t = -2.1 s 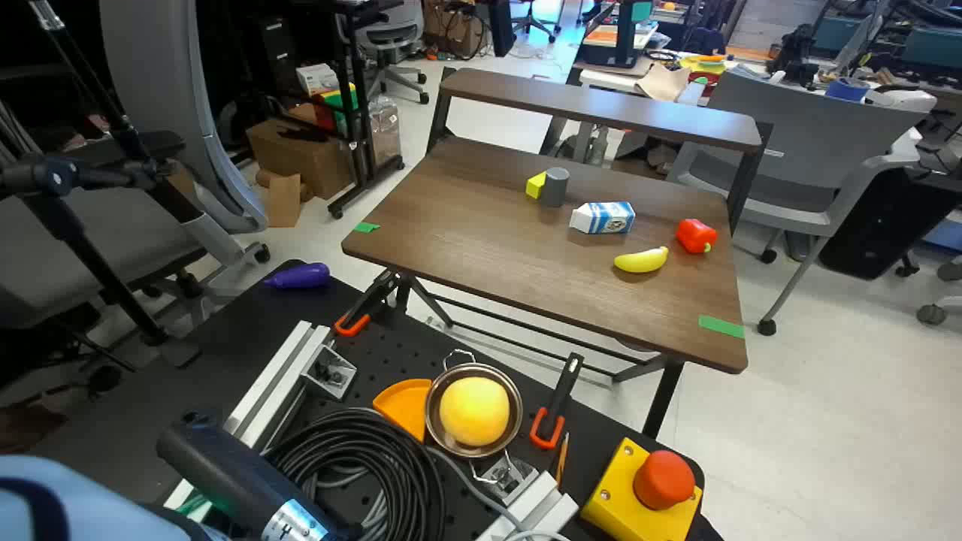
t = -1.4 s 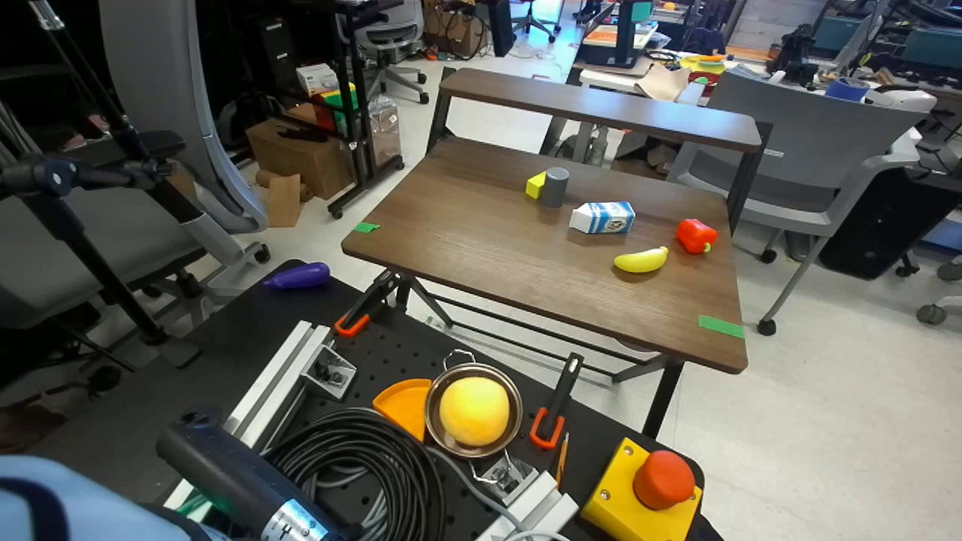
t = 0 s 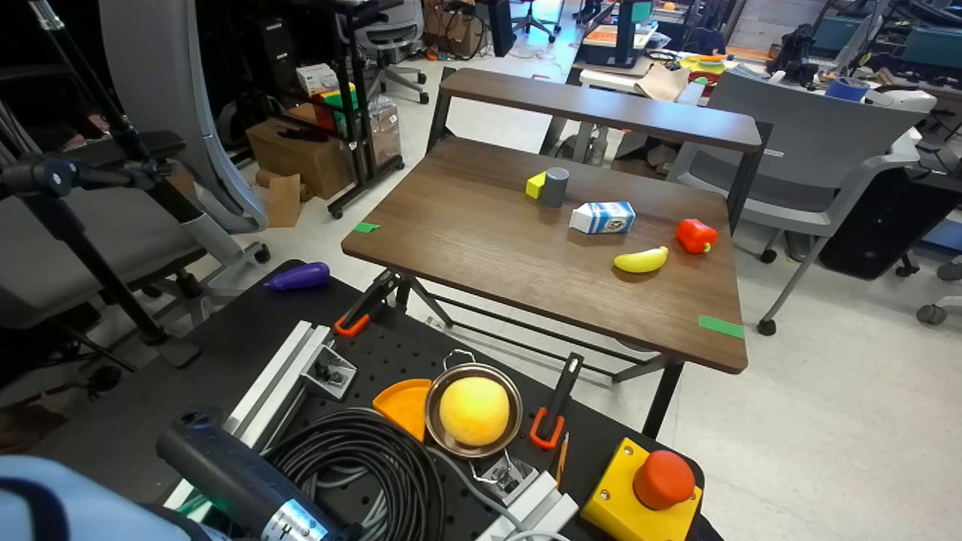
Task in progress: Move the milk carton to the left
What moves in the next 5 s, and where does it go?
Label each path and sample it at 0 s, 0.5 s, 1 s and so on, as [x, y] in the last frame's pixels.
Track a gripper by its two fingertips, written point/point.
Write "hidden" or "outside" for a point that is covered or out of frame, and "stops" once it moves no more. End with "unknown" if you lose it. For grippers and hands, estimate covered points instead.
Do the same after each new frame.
gripper: [622, 55]/[512, 52] [622, 55]/[512, 52] [622, 55]/[512, 52] [622, 56]/[512, 52] [637, 50]/[538, 35] [640, 77]/[569, 46] [598, 144]/[552, 114] [634, 176]/[601, 142] [625, 238]/[600, 205] [605, 244]/[586, 218] [603, 234]/[591, 220]

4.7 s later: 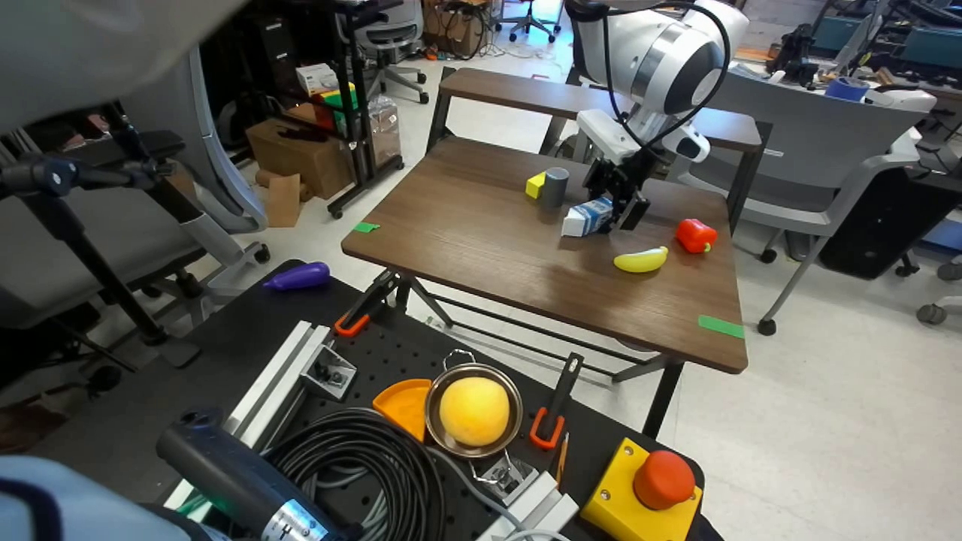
blue and white milk carton: [589, 216] [591, 213] [594, 210] [592, 209] [567, 214] [534, 212] [515, 212] [508, 216] stops
gripper: [602, 237]/[588, 219] [604, 236]/[591, 222] [611, 229]/[595, 215] [611, 218]/[593, 205] [586, 223]/[566, 211] [551, 219]/[530, 209] [527, 214]/[505, 206] [515, 212]/[494, 205] [517, 225]/[496, 218] [521, 225]/[498, 218] [533, 223]/[494, 211]

